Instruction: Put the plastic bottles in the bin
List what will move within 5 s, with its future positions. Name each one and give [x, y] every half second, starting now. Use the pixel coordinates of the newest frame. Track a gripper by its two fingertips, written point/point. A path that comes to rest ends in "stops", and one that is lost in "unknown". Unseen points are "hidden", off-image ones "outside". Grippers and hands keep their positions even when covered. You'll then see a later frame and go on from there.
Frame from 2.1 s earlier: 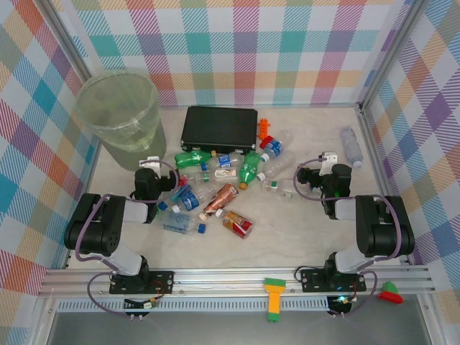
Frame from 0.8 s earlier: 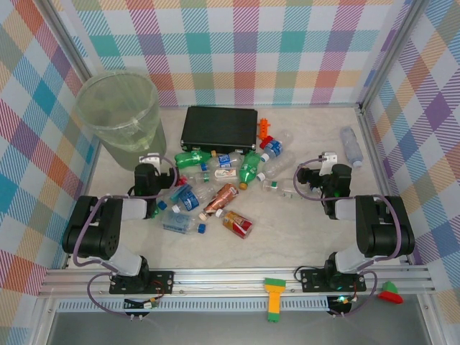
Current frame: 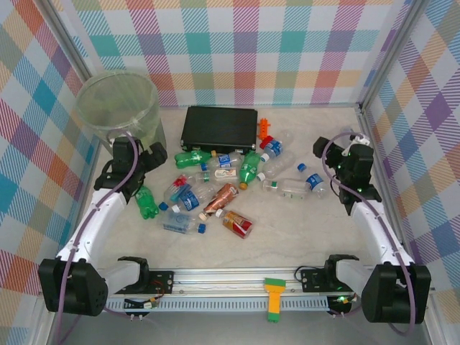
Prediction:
green soda bottle with yellow cap: [144, 199] [144, 199] [144, 199] [146, 197] [151, 188] [156, 179] [150, 141] [140, 91] hidden hidden hidden
robot's left gripper: [134, 163]/[157, 150] [130, 197]/[154, 182] [131, 208]/[152, 194] [139, 208]/[152, 199] [137, 205]/[148, 198] [152, 187]/[164, 184] [164, 141]/[178, 139] [133, 91]/[147, 86] [119, 90]/[128, 82] [122, 96]/[136, 83] [120, 103]/[138, 85]
robot's right gripper: [321, 141]/[342, 152] [291, 142]/[312, 149] [259, 148]/[279, 146] [249, 152]/[269, 148] [244, 152]/[264, 147] [242, 149]/[262, 144] [240, 150]/[261, 144] [238, 149]/[258, 141] [235, 148]/[256, 140] [239, 149]/[259, 140] [239, 149]/[260, 141]

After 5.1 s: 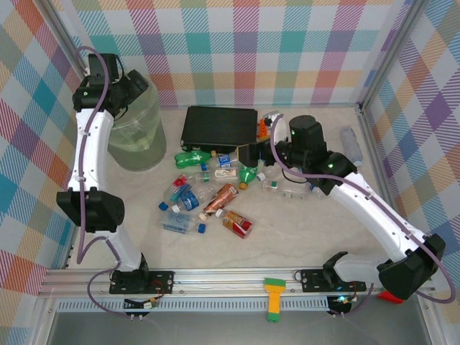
clear bottle with pale blue label and blue cap: [181, 224] [181, 224] [181, 224] [181, 224] [181, 224] [181, 224] [180, 225] [176, 229] [166, 216] [151, 188] [134, 151]
robot's left gripper: [120, 102]/[140, 84] [140, 112]/[165, 98] [150, 150]/[178, 140] [151, 196]/[177, 183] [154, 228]/[172, 208] [166, 231]/[180, 212] [171, 232]/[183, 216] [172, 233]/[181, 222] [159, 220]/[168, 209] [143, 181]/[153, 170] [123, 141]/[136, 132]
robot's right gripper: [238, 150]/[259, 141] [237, 150]/[258, 142] [239, 142]/[262, 137] [226, 148]/[251, 143] [228, 161]/[252, 151] [230, 167]/[252, 156] [230, 170]/[252, 159] [232, 171]/[253, 161] [231, 170]/[252, 159] stops

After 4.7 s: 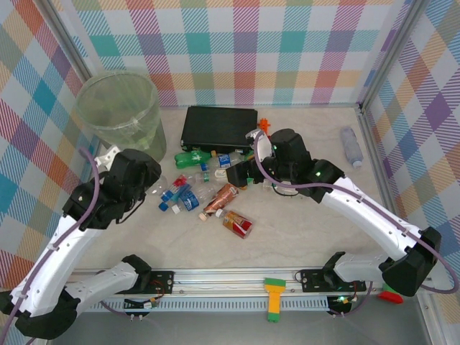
clear bottle with pale blue label and blue cap: [147, 179] [128, 137] [114, 108] hidden hidden hidden hidden hidden hidden hidden hidden
robot's left gripper: [140, 174]/[151, 164] [115, 132]/[128, 121] [104, 108]/[112, 95] [108, 96]/[112, 82] [108, 102]/[114, 80] [106, 102]/[113, 77] [102, 102]/[113, 74] [122, 108]/[146, 88] [152, 159]/[182, 150] [160, 190]/[188, 183] [178, 190]/[201, 191]
robot's right gripper: [227, 172]/[247, 161] [228, 171]/[248, 159] [232, 167]/[251, 154] [239, 168]/[260, 154] [240, 167]/[261, 154] [240, 167]/[261, 154] [240, 169]/[261, 155] [234, 169]/[255, 156] [229, 171]/[249, 159] [229, 171]/[249, 160] [230, 174]/[251, 163]

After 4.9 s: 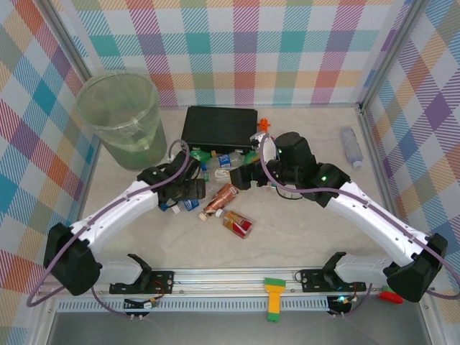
clear bottle with blue label and white cap: [195, 198] [196, 199] [198, 200] [197, 198] [196, 196] [194, 192] [179, 164] [149, 130] [125, 102] [115, 89] hidden
robot's left gripper: [174, 190]/[198, 189] [185, 191]/[206, 194] [188, 193]/[208, 198] [190, 194]/[209, 199] [193, 196]/[209, 200] [190, 187]/[205, 190] [178, 156]/[195, 156] [137, 119]/[153, 112] [113, 99]/[121, 86] [104, 91]/[109, 76] [103, 93]/[108, 72]
robot's right gripper: [230, 174]/[251, 163] [237, 173]/[258, 162] [240, 173]/[262, 162] [240, 174]/[262, 162] [239, 174]/[261, 163] [237, 174]/[259, 163] [234, 174]/[255, 162] [232, 169]/[253, 157] [231, 165]/[251, 152] [233, 163]/[254, 150] [232, 162]/[254, 149]

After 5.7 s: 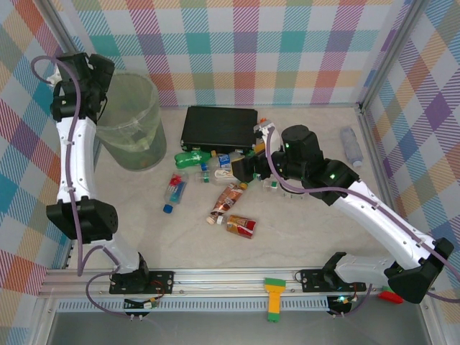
water bottle with red flower label and blue cap: [175, 190] [175, 190] [175, 190] [175, 190] [175, 190] [175, 190] [175, 182] [175, 173] [165, 153] [145, 122] [127, 99]
robot's left gripper: [94, 95]/[102, 66] [108, 109]/[123, 83] [142, 157]/[166, 141] [154, 183]/[183, 181] [163, 187]/[187, 192] [167, 186]/[186, 190] [171, 189]/[184, 192] [172, 180]/[185, 181] [158, 150]/[172, 148] [134, 121]/[149, 116] [115, 102]/[125, 92]
robot's right gripper: [232, 163]/[253, 150] [234, 173]/[255, 161] [238, 187]/[259, 176] [237, 187]/[257, 177] [236, 186]/[257, 176] [235, 184]/[256, 174] [235, 184]/[256, 174] [235, 182]/[255, 172] [232, 179]/[250, 168] [230, 179]/[247, 167] [230, 172]/[247, 159]

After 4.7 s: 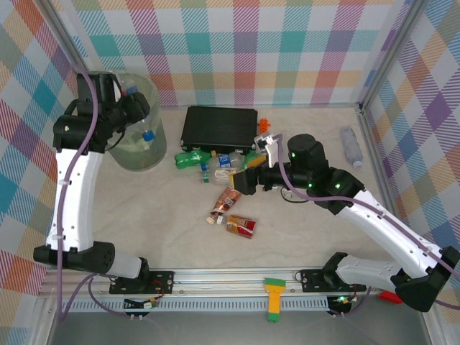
water bottle with red flower label and blue cap: [137, 109] [120, 92] [109, 86] [111, 86] [114, 93] [125, 121] hidden hidden hidden hidden hidden
robot's left gripper: [127, 110]/[141, 104] [110, 96]/[118, 85] [101, 93]/[105, 79] [105, 92]/[108, 78] [106, 93]/[108, 73] [105, 99]/[109, 70] [114, 99]/[126, 71] [140, 130]/[165, 113] [176, 177]/[206, 175] [189, 199]/[217, 203] [202, 214]/[227, 224]
robot's right gripper: [230, 177]/[247, 166] [231, 171]/[248, 159] [231, 170]/[249, 158] [232, 170]/[251, 158] [232, 170]/[251, 158] [232, 170]/[251, 158] [234, 173]/[253, 161] [244, 188]/[265, 176] [251, 202]/[272, 191] [251, 205]/[273, 197] [250, 211]/[274, 204]

